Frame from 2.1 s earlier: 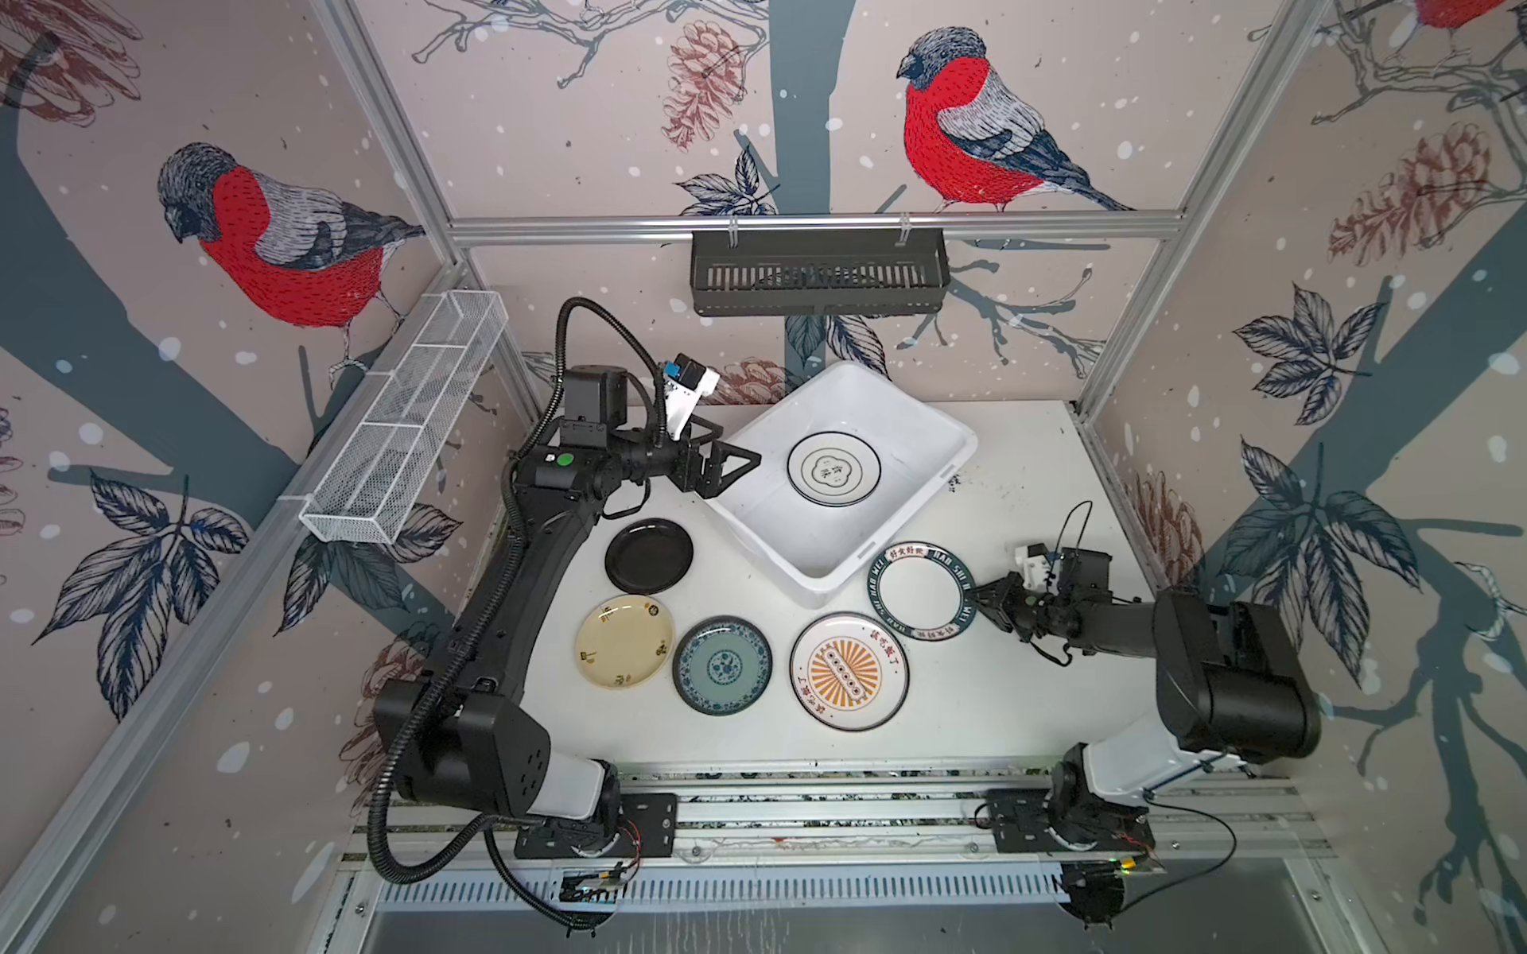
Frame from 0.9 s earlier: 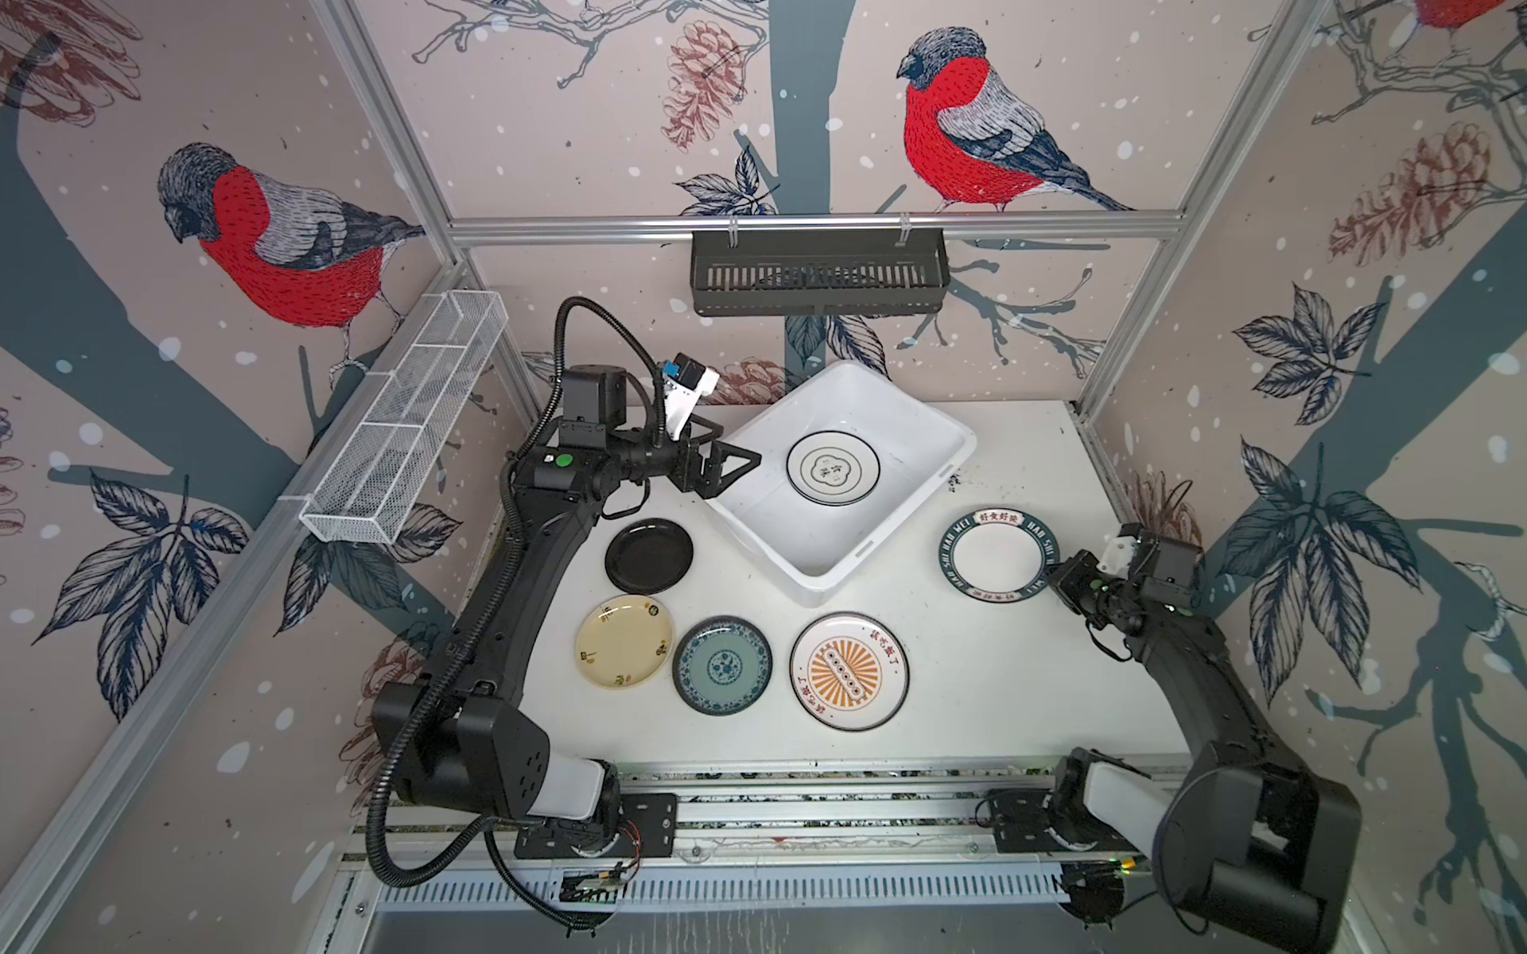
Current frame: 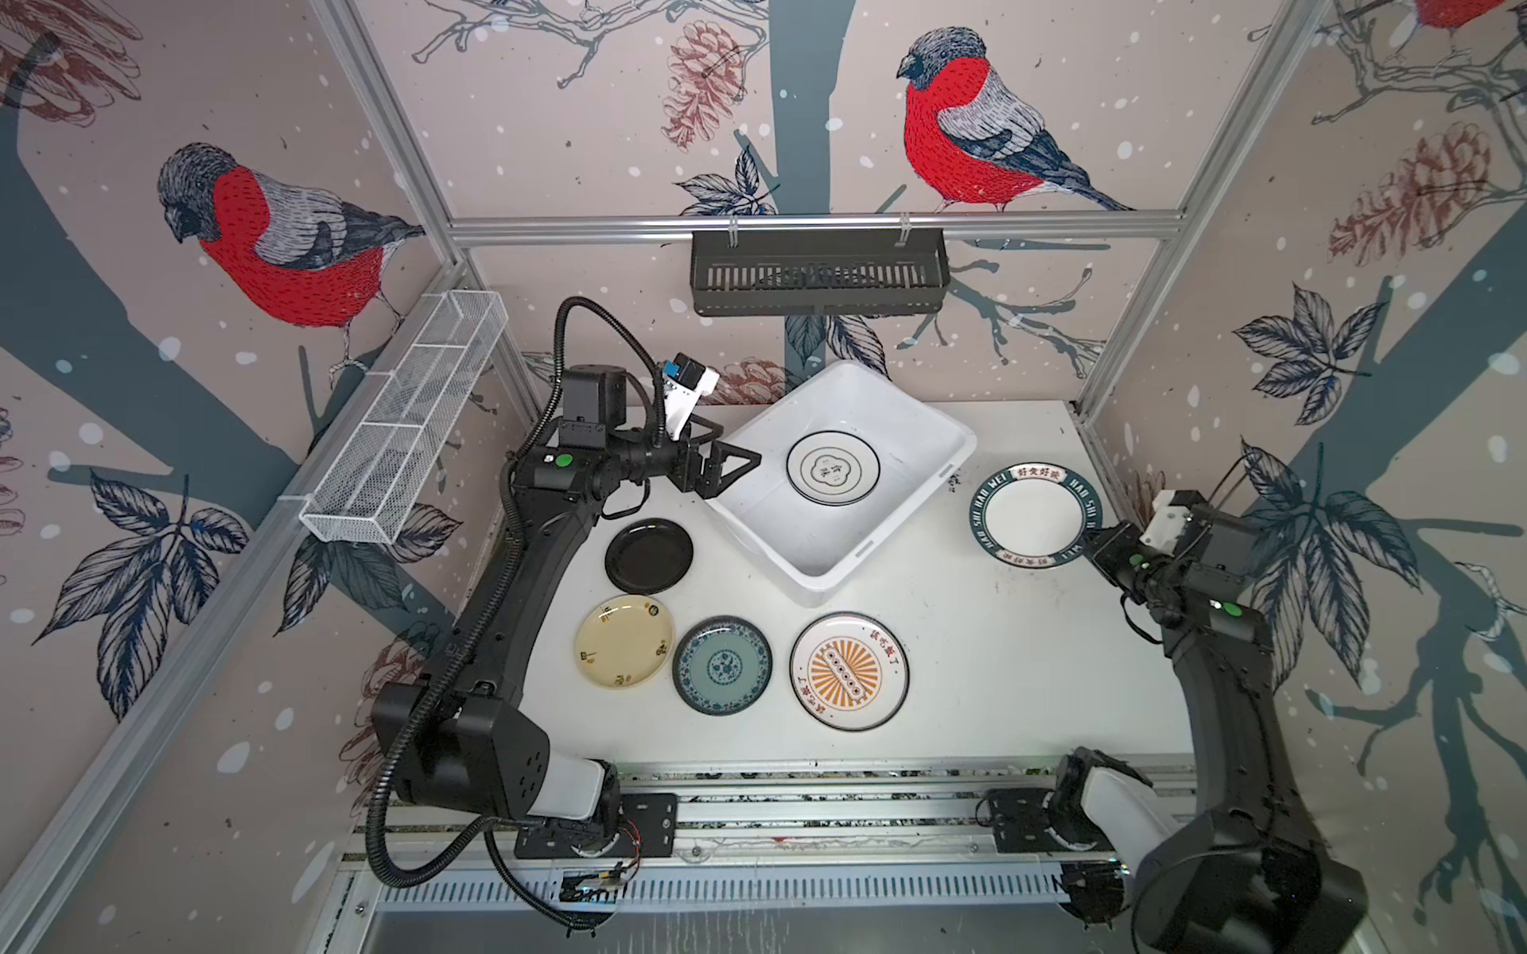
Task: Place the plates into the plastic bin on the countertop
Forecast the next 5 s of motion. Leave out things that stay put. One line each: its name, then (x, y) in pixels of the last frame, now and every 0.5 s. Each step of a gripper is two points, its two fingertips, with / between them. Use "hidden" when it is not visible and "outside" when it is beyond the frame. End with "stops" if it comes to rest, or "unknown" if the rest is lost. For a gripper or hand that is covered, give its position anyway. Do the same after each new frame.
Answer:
green-rimmed white plate: (1035, 515) (1035, 486) (980, 450) (912, 434) (878, 434) (854, 442) (846, 451) stops
robot's right gripper: (1087, 534)/(1088, 535) (1099, 507)/(1101, 508) (1034, 451)/(1035, 452) (958, 435)/(959, 436) (922, 433)/(924, 434) (892, 433)/(894, 434) (883, 443)/(885, 444) stops

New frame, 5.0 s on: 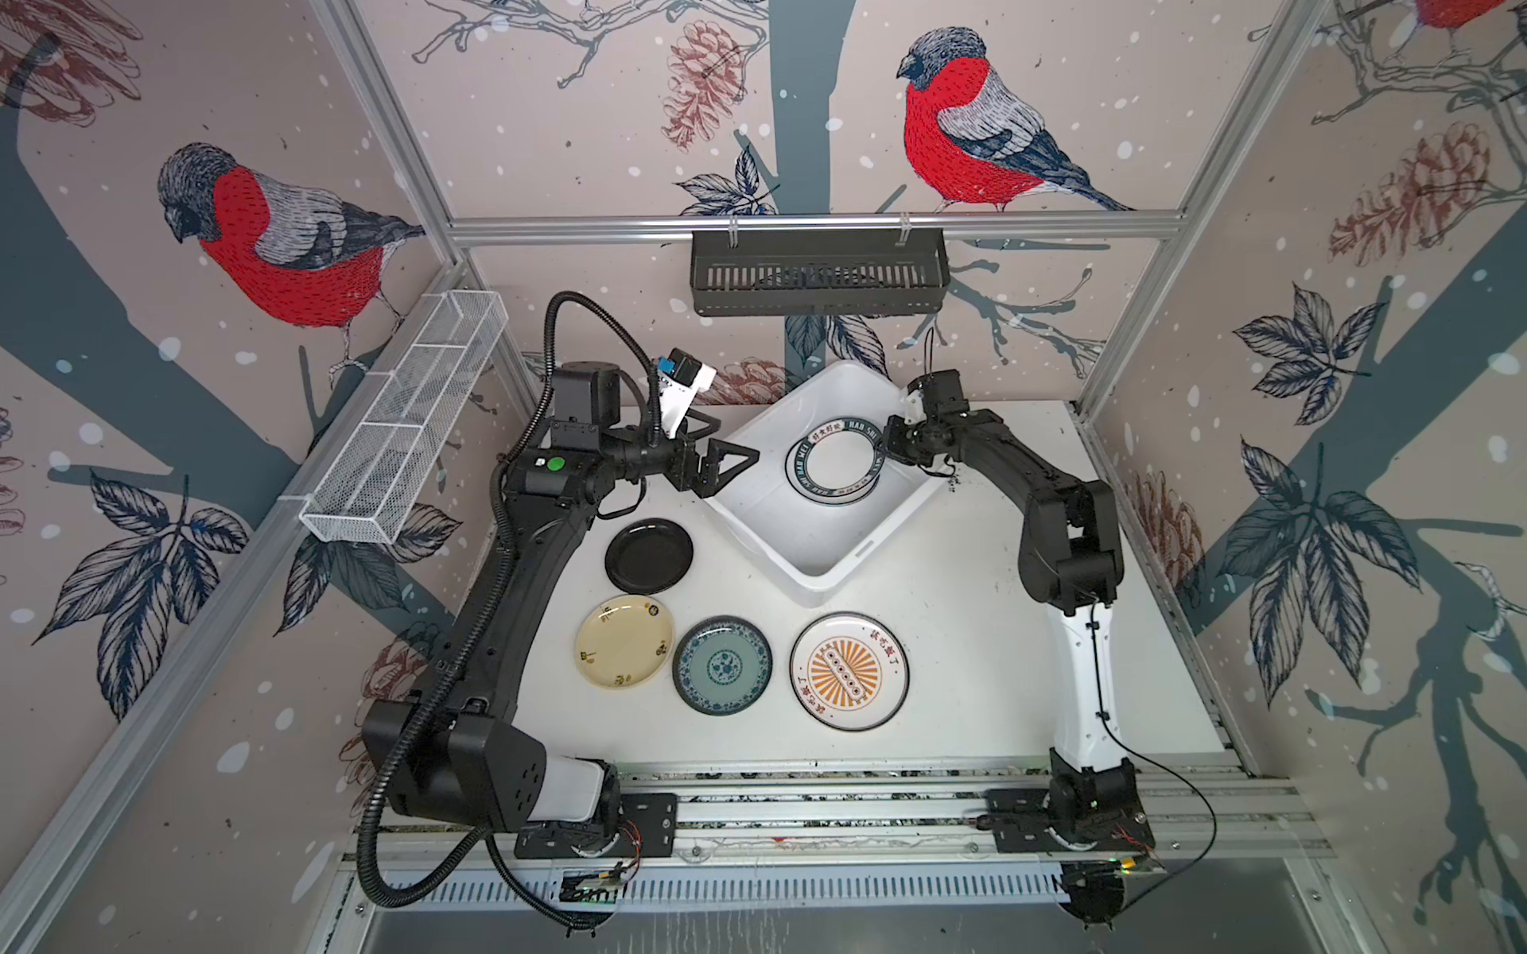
robot's right gripper: (875, 447)/(881, 450) (875, 447)/(882, 450) (875, 446)/(884, 449) (876, 446)/(885, 449) (876, 446)/(886, 450) (869, 455)/(878, 457) (811, 472)/(818, 472) (787, 507)/(794, 507) (783, 511)/(791, 512) (793, 500)/(802, 500) (801, 494)/(810, 494)

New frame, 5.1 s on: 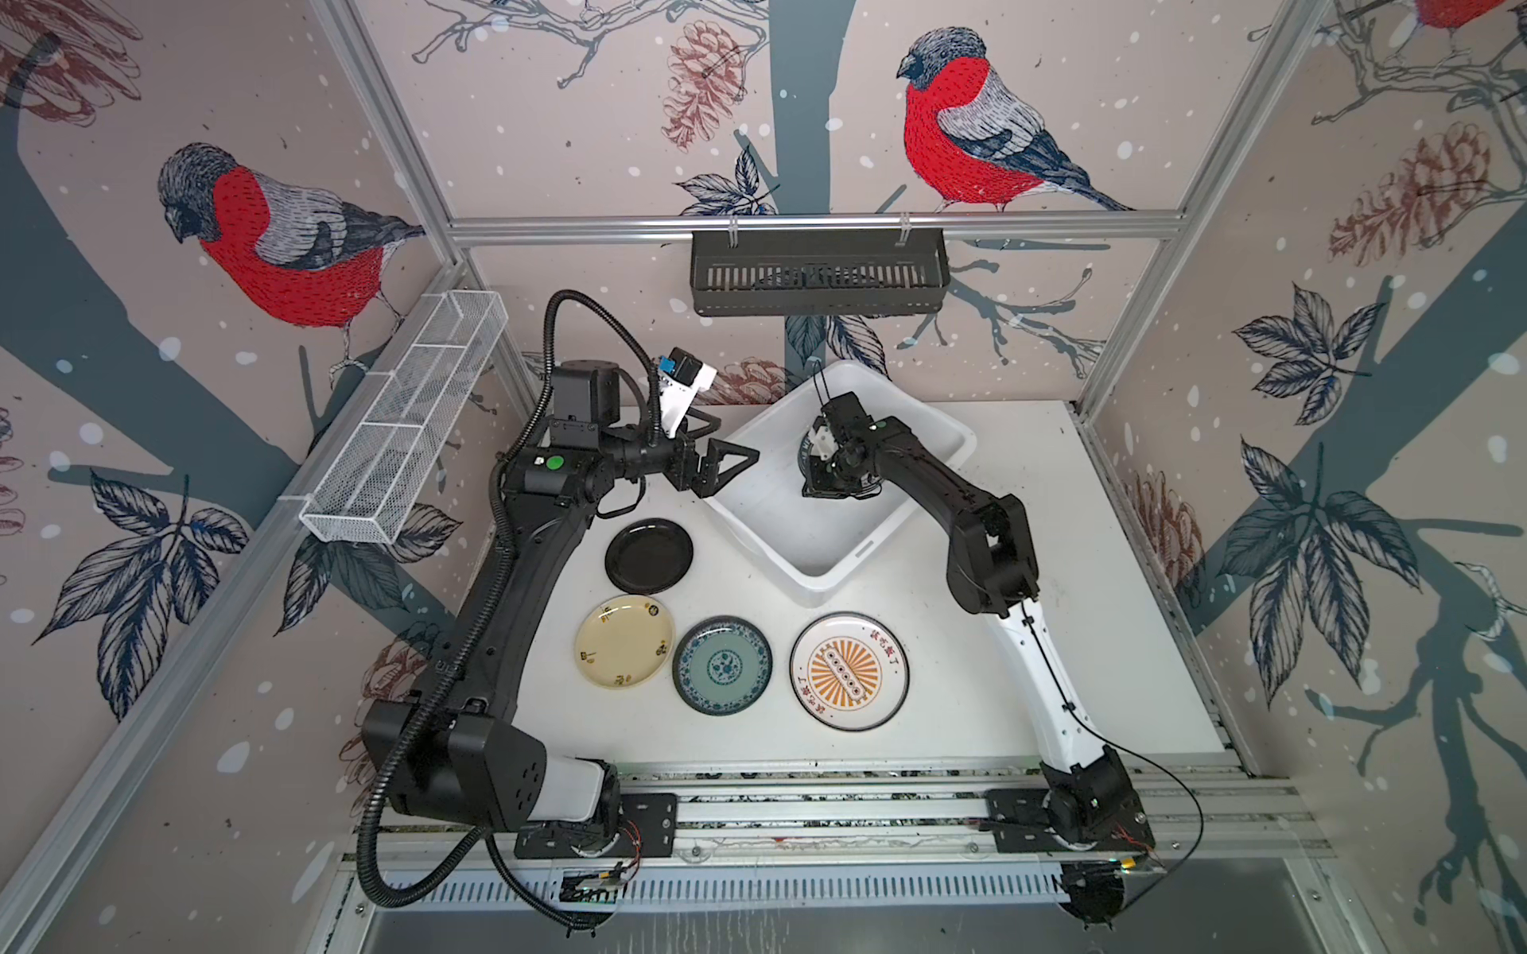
robot's right gripper: (803, 493)/(812, 493) (808, 489)/(818, 490) (802, 469)/(813, 470) (834, 467)/(846, 468) (914, 594)/(929, 597) (910, 659)/(924, 666) (896, 670)/(909, 676) (892, 665)/(899, 668) (894, 662)/(897, 663) (911, 648)/(913, 648) (920, 643)/(922, 643)

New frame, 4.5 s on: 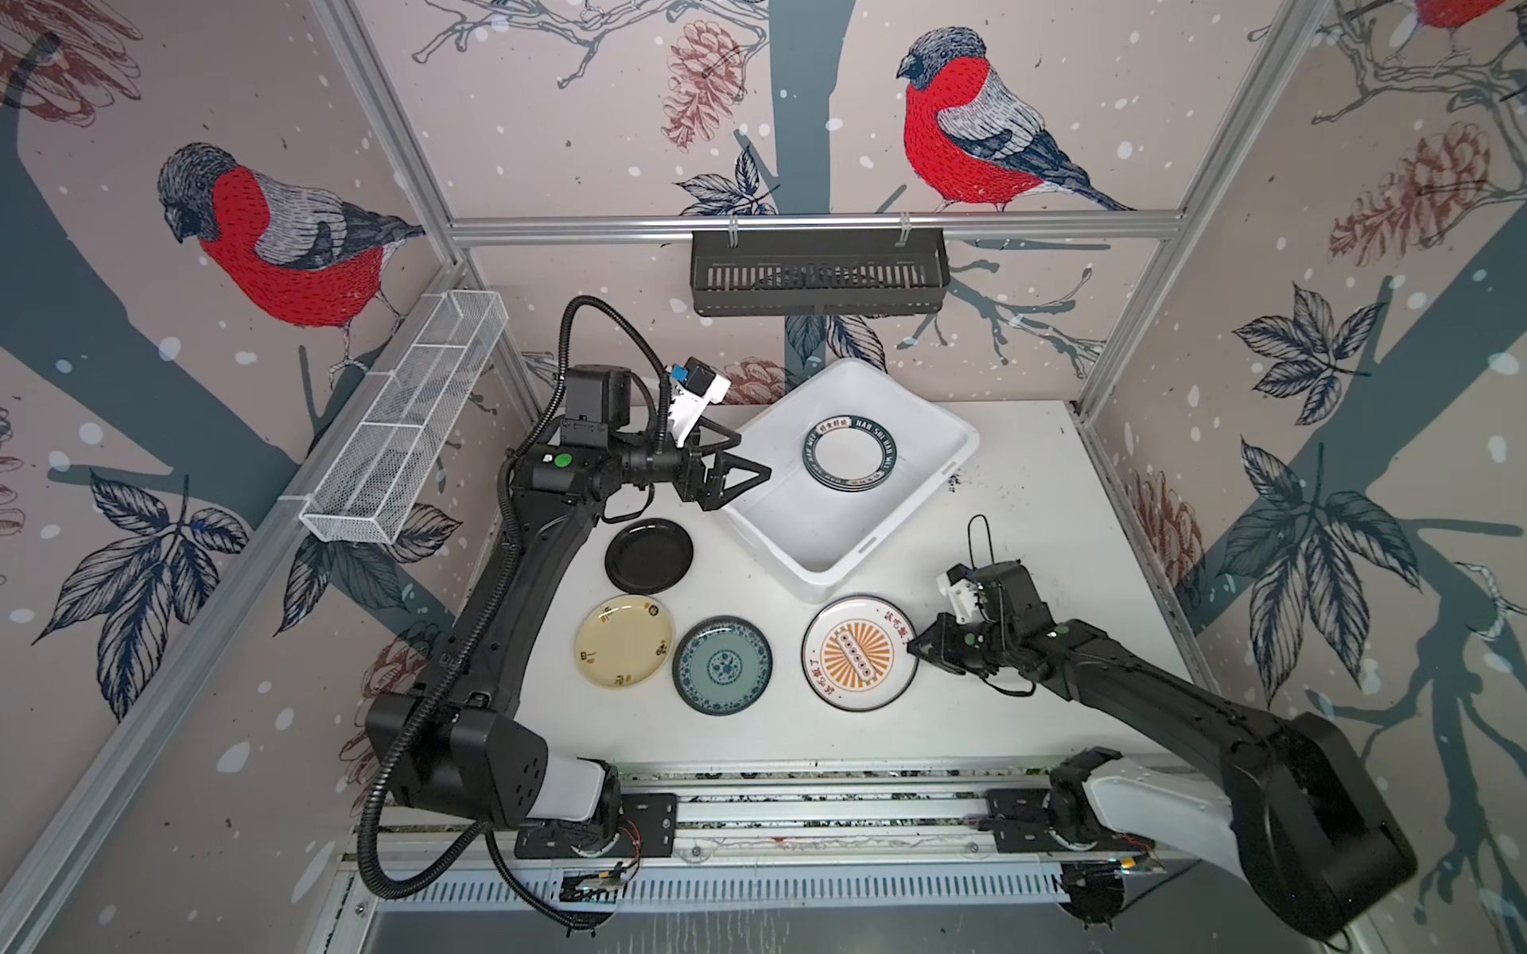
orange sunburst plate: (859, 653) (867, 653) (871, 655) (864, 656) (846, 652) (824, 601) (812, 542) (817, 489) (828, 458) (852, 439) (852, 436)
robot's left gripper: (741, 439)/(768, 472) (741, 438)/(769, 470) (742, 434)/(770, 463) (734, 424)/(767, 452) (726, 421)/(762, 448) (696, 405)/(738, 438) (693, 404)/(734, 443) (700, 412)/(739, 450) (707, 419)/(743, 453) stops
robot's right gripper: (910, 648)/(911, 648) (920, 642)/(922, 643) (924, 647)/(926, 647) (918, 643)/(920, 643) (898, 627)/(900, 627) (877, 577)/(879, 577) (863, 524)/(864, 524) (869, 474)/(871, 475) (871, 444)/(873, 444) (893, 434)/(895, 434) (891, 433)/(892, 434)

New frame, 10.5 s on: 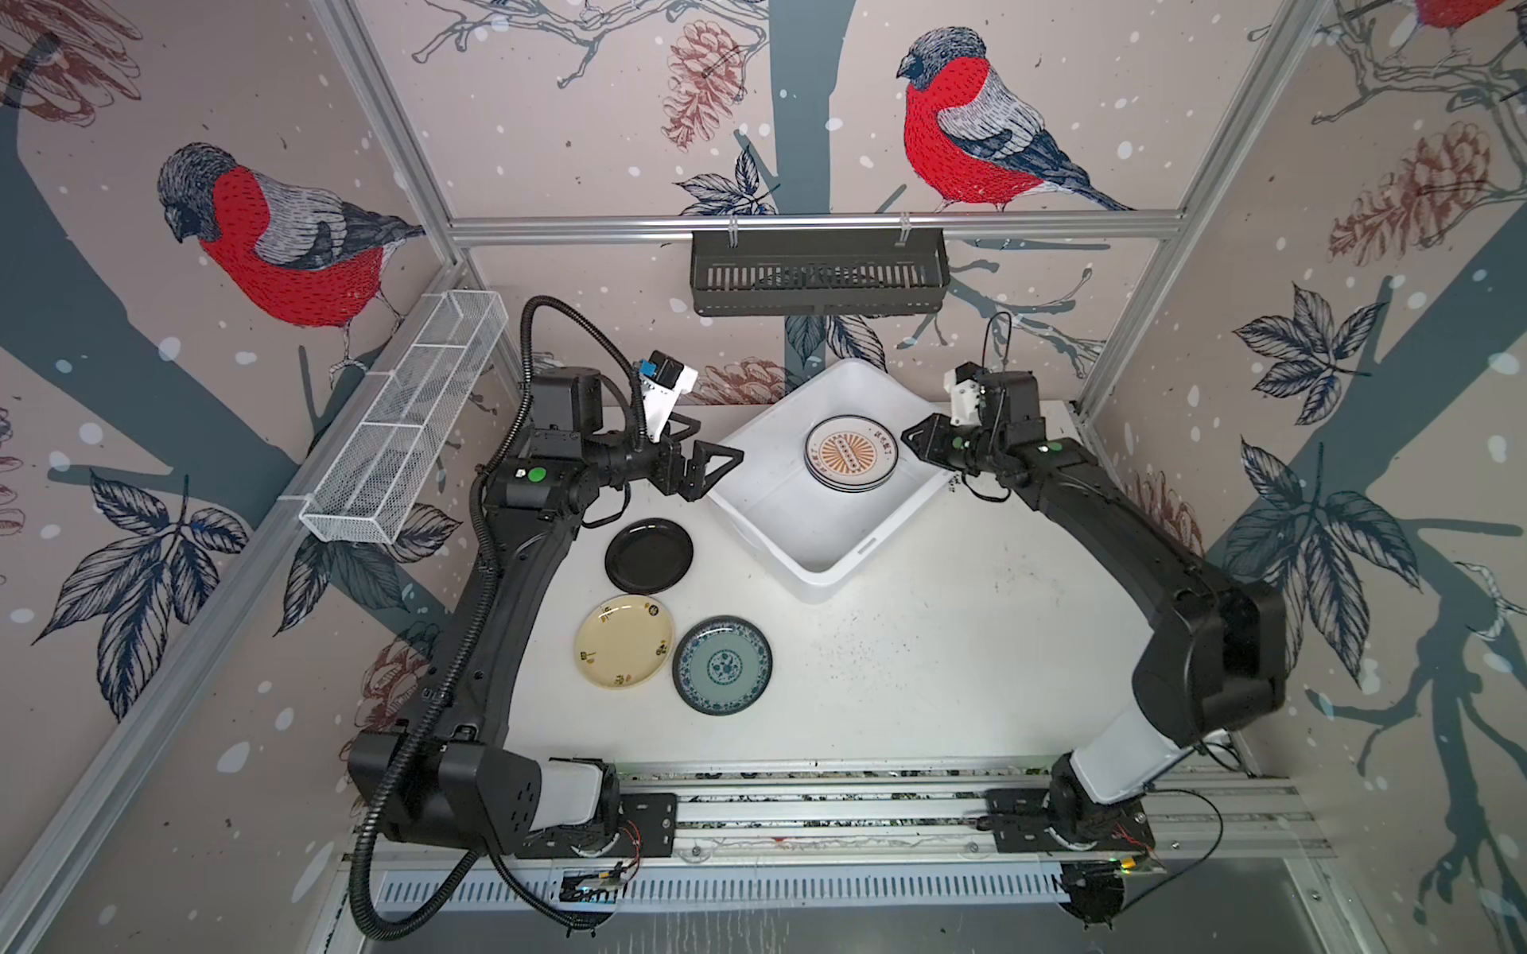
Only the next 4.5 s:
robot's left gripper: (700, 425)/(740, 455) (696, 438)/(738, 454) (666, 472)/(714, 481) (676, 547)/(706, 581) (671, 572)/(695, 595) (618, 536)/(649, 533) (602, 554)/(629, 541) (597, 561)/(621, 548) (611, 563)/(627, 554) (621, 560)/(629, 554)
robot's right gripper: (904, 436)/(913, 439) (869, 557)/(879, 557) (823, 670)/(835, 667) (829, 648)/(840, 647) (902, 595)/(913, 596) (908, 588)/(919, 589) (913, 577)/(925, 579) (912, 564)/(923, 567) stops

